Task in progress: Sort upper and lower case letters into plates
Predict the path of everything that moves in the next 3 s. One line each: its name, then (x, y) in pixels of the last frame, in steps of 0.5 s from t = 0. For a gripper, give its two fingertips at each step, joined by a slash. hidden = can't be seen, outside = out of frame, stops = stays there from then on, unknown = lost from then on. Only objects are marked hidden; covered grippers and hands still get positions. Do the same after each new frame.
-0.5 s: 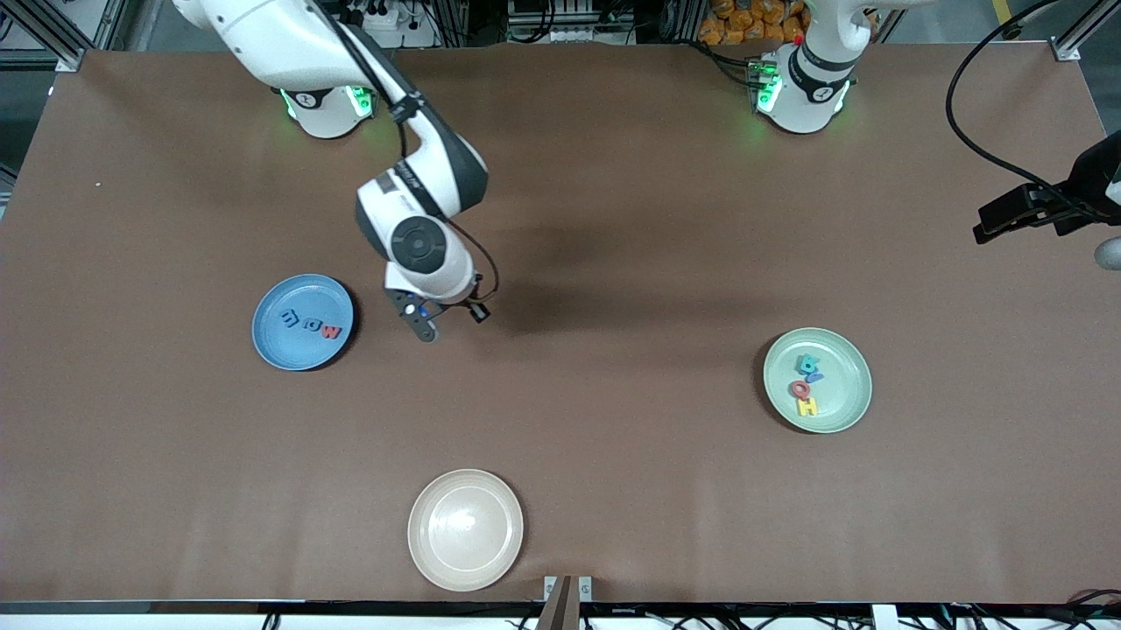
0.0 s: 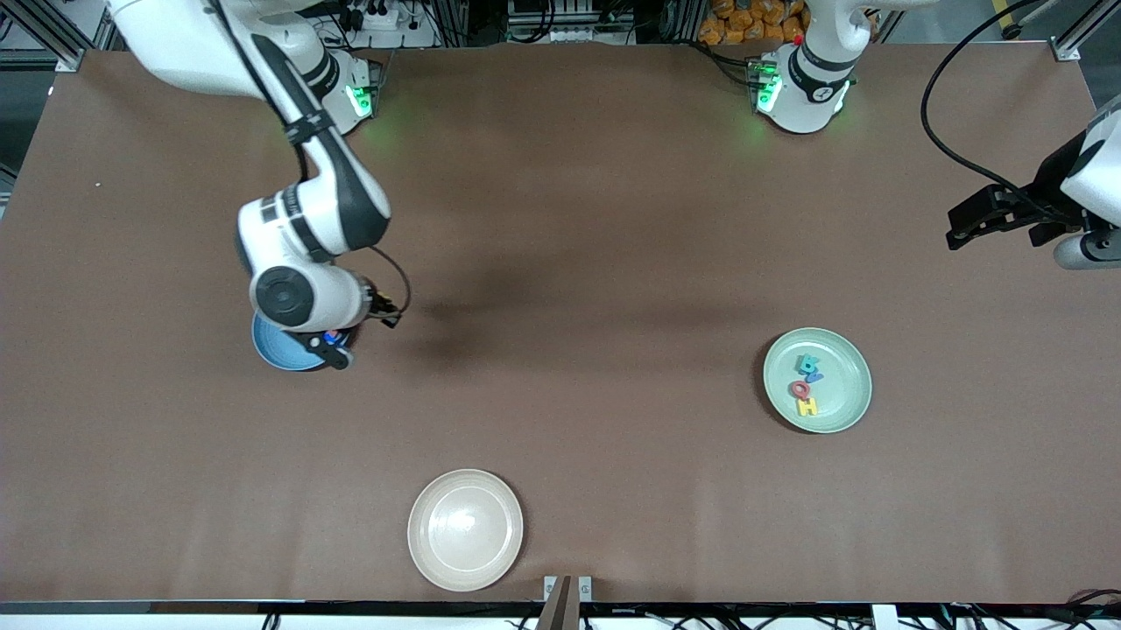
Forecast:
robot's right gripper: (373, 295)/(384, 303) (299, 301)/(311, 306) (278, 303)/(305, 310) (230, 305)/(285, 312) (159, 265)/(226, 266) (71, 258)/(151, 259) (61, 258)/(140, 258)

